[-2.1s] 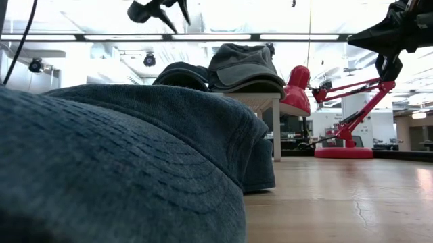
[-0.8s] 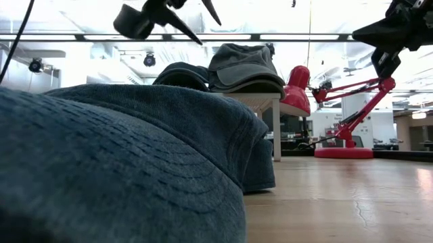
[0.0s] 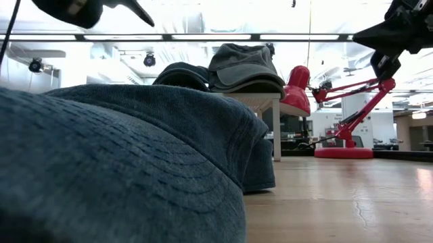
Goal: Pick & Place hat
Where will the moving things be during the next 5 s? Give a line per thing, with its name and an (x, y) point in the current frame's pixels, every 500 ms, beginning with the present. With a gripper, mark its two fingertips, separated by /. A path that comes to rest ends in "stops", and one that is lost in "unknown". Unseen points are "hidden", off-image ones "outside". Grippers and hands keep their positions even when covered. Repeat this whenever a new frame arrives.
blue denim baseball cap: (125, 165) (125, 165) (125, 165) (125, 165) (125, 166) (125, 167) (124, 165) (136, 149) (184, 53) hidden hidden
robot's left gripper: outside outside outside outside outside (103, 73)/(212, 35) (92, 220)/(190, 210) (194, 138)/(197, 137) (216, 2)/(217, 1) outside outside

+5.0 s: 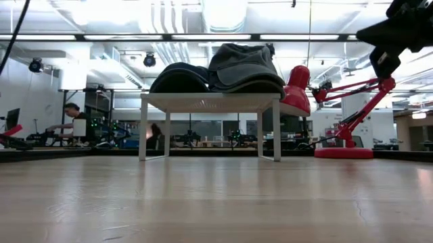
blue denim baseball cap: hidden (185, 17) (181, 41) (184, 57) (186, 62) (185, 64) stops
robot's left gripper: outside (183, 15)/(183, 15) (183, 39)/(183, 39) (189, 52)/(189, 52) (191, 59)/(192, 58) (188, 61)/(188, 60) (185, 61)/(191, 60) (181, 59)/(193, 57) (179, 47)/(192, 41) (181, 20)/(193, 10) outside
robot's right gripper: (356, 36)/(356, 36) (361, 22)/(361, 22) stops

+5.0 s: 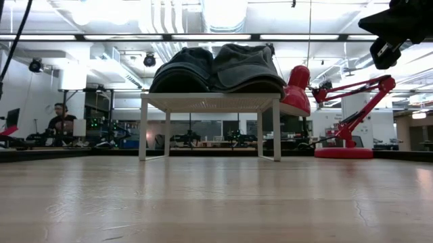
robot's left gripper: outside outside outside outside outside (104, 2)/outside (98, 16)/outside (96, 34)/(82, 15) (97, 45)/(83, 27) stops
robot's right gripper: (360, 23)/(359, 23) (360, 22)/(360, 23) (360, 22)/(360, 22) (364, 18)/(364, 18) (366, 11)/(366, 11) (365, 10)/(365, 10) (358, 12)/(358, 12) (358, 18)/(358, 18) (354, 32)/(354, 32) (352, 42)/(352, 42) (352, 43)/(352, 43)

